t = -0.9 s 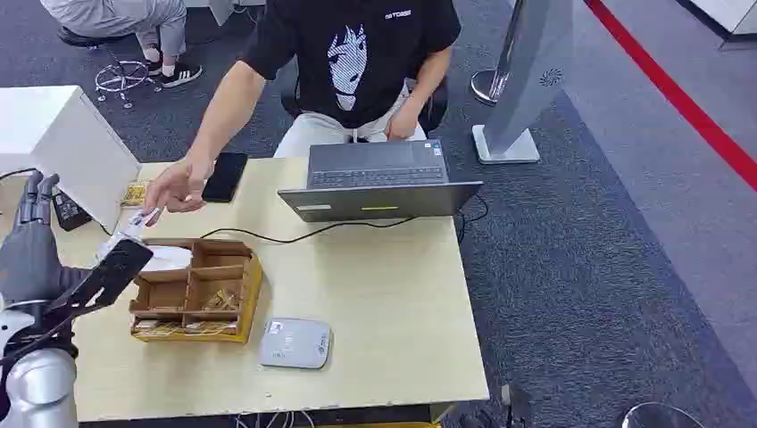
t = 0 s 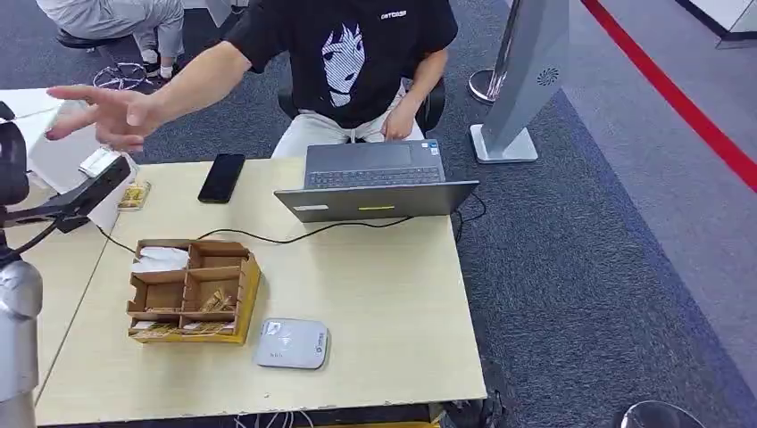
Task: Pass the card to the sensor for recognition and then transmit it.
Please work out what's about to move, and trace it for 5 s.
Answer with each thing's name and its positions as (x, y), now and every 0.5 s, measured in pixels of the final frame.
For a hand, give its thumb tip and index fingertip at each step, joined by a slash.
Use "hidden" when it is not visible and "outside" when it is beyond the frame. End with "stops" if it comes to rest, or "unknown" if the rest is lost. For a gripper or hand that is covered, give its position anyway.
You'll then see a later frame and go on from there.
white printed card: (32, 114) (134, 205) (205, 266) (262, 318) (265, 330) (269, 342) (257, 322) (222, 254) (198, 205) (185, 199) (177, 194)
left robot hand: (17, 123)/(11, 114) (123, 208)/(116, 200) (196, 266)/(187, 260) (255, 315)/(244, 310) (257, 327)/(248, 321) (260, 339)/(251, 332) (249, 321)/(241, 313) (218, 256)/(212, 247) (189, 215)/(179, 198) (181, 240)/(154, 186) (190, 279)/(163, 207)
right robot hand: (457, 414)/(491, 369) (464, 416)/(498, 383) (465, 416)/(498, 382) (466, 416)/(498, 382) (466, 416)/(498, 382) (466, 416)/(498, 382) (463, 416)/(496, 385) (456, 416)/(491, 394) (451, 416)/(488, 397) (449, 414)/(485, 385) (452, 414)/(489, 382)
human hand on the left: (49, 135)/(49, 91) (311, 115)/(310, 127) (301, 112)/(300, 123) (295, 111)/(293, 120) (302, 115)/(300, 124) (310, 118)/(307, 128) (296, 140)/(289, 146) (249, 190)/(232, 186) (211, 206)/(187, 207) (202, 185)/(177, 197) (238, 145)/(218, 162)
human hand on the right: (383, 129)/(388, 141) (381, 128)/(384, 140) (372, 119)/(375, 131) (367, 112)/(369, 124) (372, 112)/(375, 125) (378, 112)/(381, 125) (382, 113)/(385, 127) (385, 116)/(388, 130) (387, 117)/(389, 132) (387, 115)/(389, 131) (380, 104)/(379, 119)

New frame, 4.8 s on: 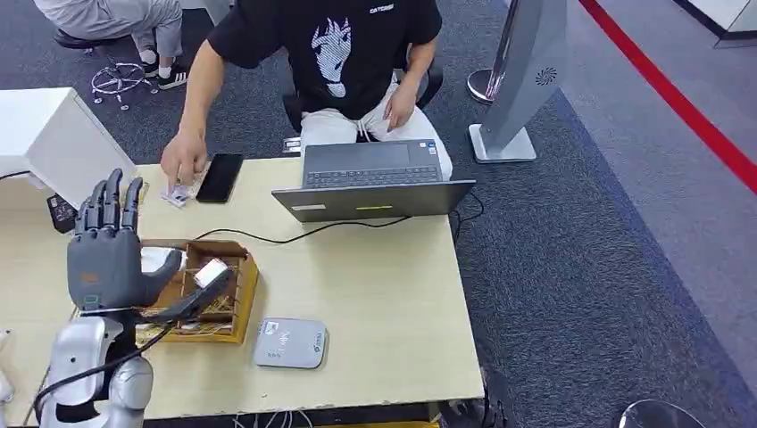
yellow card: (160, 330) (160, 330) (160, 330) (160, 330) hidden hidden hidden (169, 258) (87, 134) (117, 116) (216, 153)
yellow cardboard box with compartments: (195, 291) (195, 291) (195, 291) (195, 291) (195, 291) (195, 291) (195, 290) (198, 280) (201, 270) stops
left robot hand: (176, 254)/(138, 180) (210, 317)/(199, 248) (226, 357)/(233, 292) (213, 358)/(222, 293) (203, 350)/(213, 296) (202, 339)/(209, 309) (197, 328)/(199, 315) (161, 259)/(160, 246) (75, 140)/(75, 125) (48, 128)/(40, 84) (64, 170)/(41, 79)
right robot hand: (447, 413)/(484, 378) (458, 416)/(496, 386) (464, 417)/(503, 390) (463, 417)/(501, 386) (462, 417)/(499, 384) (462, 417)/(498, 384) (462, 417)/(497, 384) (459, 416)/(494, 381) (455, 416)/(490, 389) stops
human hand on the left: (196, 173)/(172, 190) (300, 105)/(288, 120) (364, 68)/(361, 82) (369, 76)/(367, 92) (376, 83)/(374, 98) (382, 86)/(380, 100) (378, 84)/(377, 99) (346, 92)/(342, 104) (188, 114)/(153, 102) (145, 129)/(107, 119) (216, 137)/(206, 155)
human hand on the right: (387, 115)/(389, 130) (369, 88)/(363, 101) (361, 74)/(351, 89) (369, 79)/(359, 99) (378, 85)/(367, 106) (382, 88)/(372, 110) (378, 88)/(367, 109) (374, 95)/(367, 112) (377, 103)/(378, 118) stops

